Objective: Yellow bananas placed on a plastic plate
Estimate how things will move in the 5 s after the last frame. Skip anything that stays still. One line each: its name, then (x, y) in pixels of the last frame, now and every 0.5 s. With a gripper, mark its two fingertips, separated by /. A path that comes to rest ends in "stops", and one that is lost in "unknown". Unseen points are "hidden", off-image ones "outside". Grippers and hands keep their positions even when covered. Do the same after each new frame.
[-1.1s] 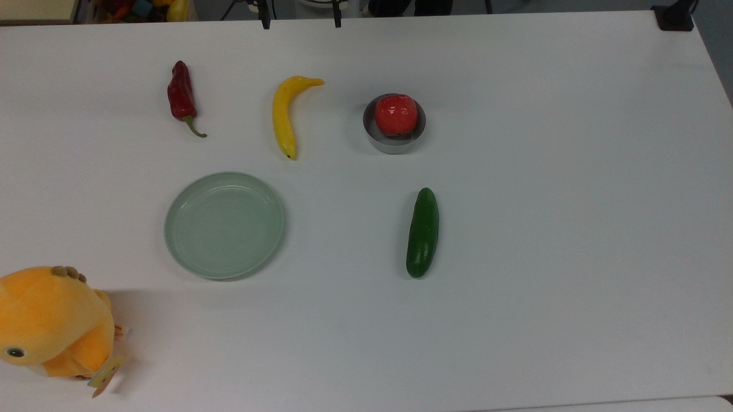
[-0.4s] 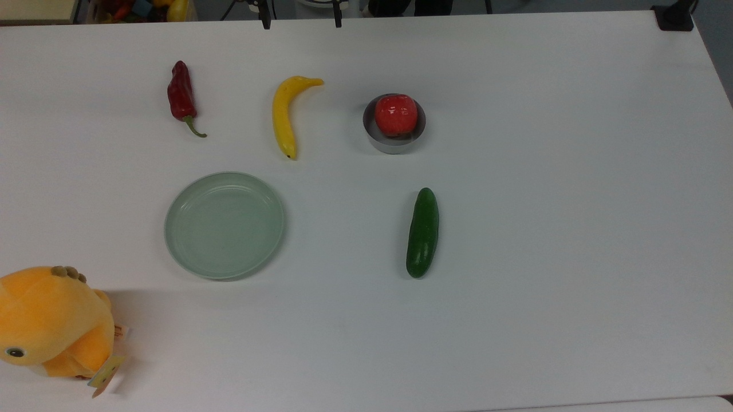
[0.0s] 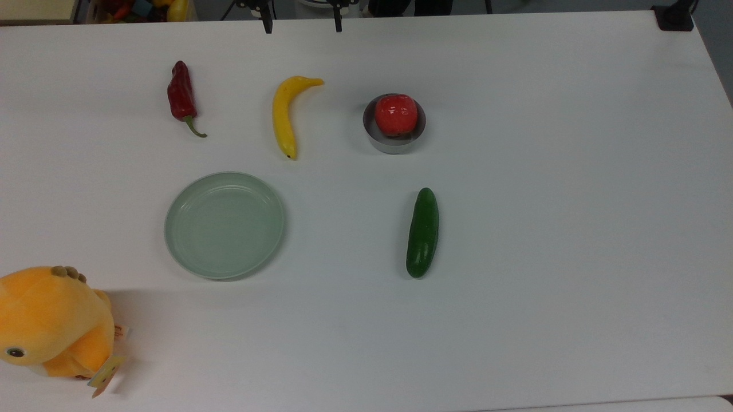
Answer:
yellow banana: (285, 110) (285, 110) (285, 110) (285, 110) (285, 110) (285, 110) (283, 109) (274, 116) (250, 136) (215, 188) (211, 206)
gripper: (271, 29)/(334, 27) (277, 47)/(335, 46) (276, 60)/(328, 60) (262, 87)/(310, 88) (260, 104)/(306, 104) (264, 108)/(297, 108) (272, 111)/(287, 110) (263, 122)/(279, 122) (236, 142)/(254, 143) (199, 198)/(216, 200) (195, 209)/(216, 212)

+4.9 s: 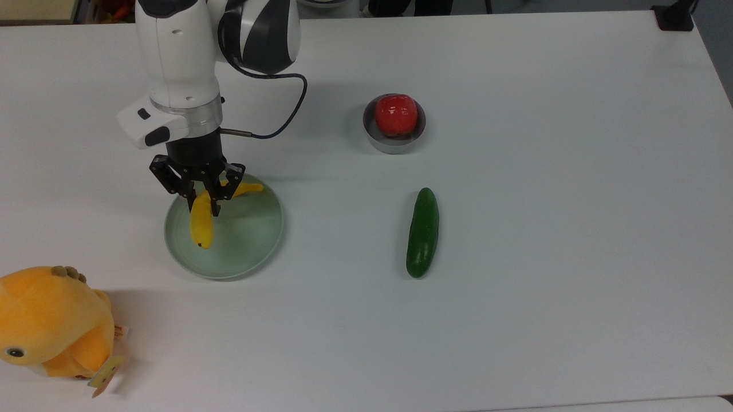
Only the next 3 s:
yellow banana: (211, 204) (214, 222) stops
gripper: (196, 209)/(215, 212) (181, 204)/(228, 210) (161, 175)/(217, 183) (160, 87)/(216, 102) (206, 14)/(262, 32) (264, 19)/(324, 31) (280, 34)/(342, 29)

